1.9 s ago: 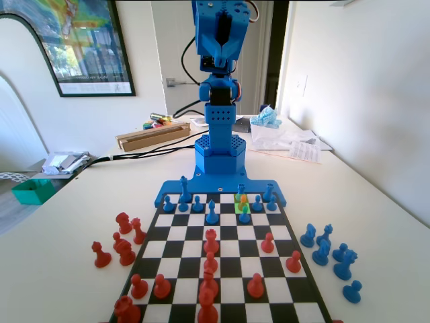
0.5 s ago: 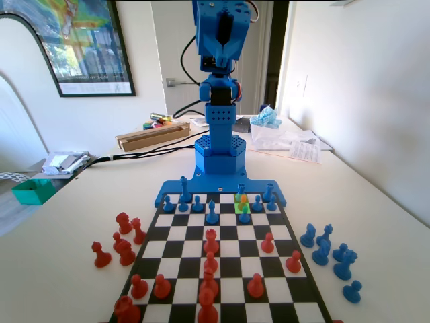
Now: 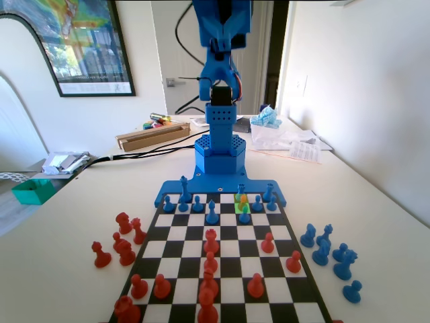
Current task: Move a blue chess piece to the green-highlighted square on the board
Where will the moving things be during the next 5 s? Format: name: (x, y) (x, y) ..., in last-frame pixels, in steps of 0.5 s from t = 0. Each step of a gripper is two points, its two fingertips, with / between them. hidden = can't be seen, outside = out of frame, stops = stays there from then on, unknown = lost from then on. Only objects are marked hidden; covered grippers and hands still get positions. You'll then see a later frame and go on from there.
red pawn: (243, 203) (243, 203) (243, 203) (243, 203) (243, 203) (243, 203) (242, 203) (241, 203) (237, 201) (217, 185) (153, 176)
gripper: (220, 73)/(220, 73) (213, 145)/(213, 145) (228, 186)/(228, 186) (239, 201)/(239, 201) (243, 208)/(247, 211) (242, 209)/(250, 213) (240, 211)/(247, 215) (239, 210)/(241, 211) (236, 208)/(237, 209) (217, 196)/(218, 197) (156, 187)/(156, 188)

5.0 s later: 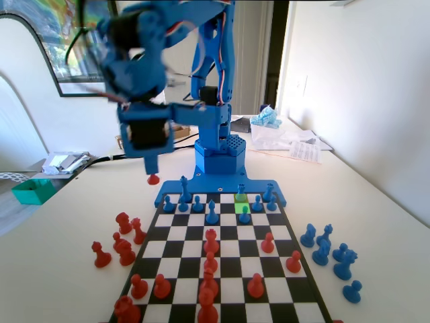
red pawn: (153, 176) (140, 200) (140, 215) (146, 221) stops
gripper: (156, 187)/(156, 188) (138, 207)/(138, 208) (140, 228)/(140, 229) (151, 228)/(151, 229) (151, 227)/(152, 232) (146, 210)/(149, 216) (224, 194)/(231, 197) (242, 189)/(250, 192) (234, 194)/(243, 197) (237, 198)/(246, 202) (238, 200)/(248, 204)

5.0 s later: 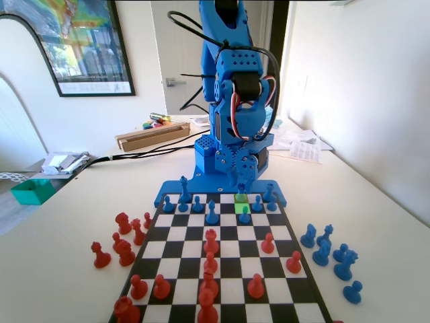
blue rook: (241, 192) (241, 192) (241, 193) (242, 198) (243, 201) stops
gripper: (238, 200)/(248, 204) (239, 202)/(248, 206) (239, 202)/(241, 203) (240, 205)/(243, 206) (243, 210)/(246, 211) (242, 208)/(246, 210) (238, 208)/(246, 211) (246, 187)/(258, 191) (235, 123)/(239, 122) (222, 77)/(222, 77) (223, 86)/(223, 86)

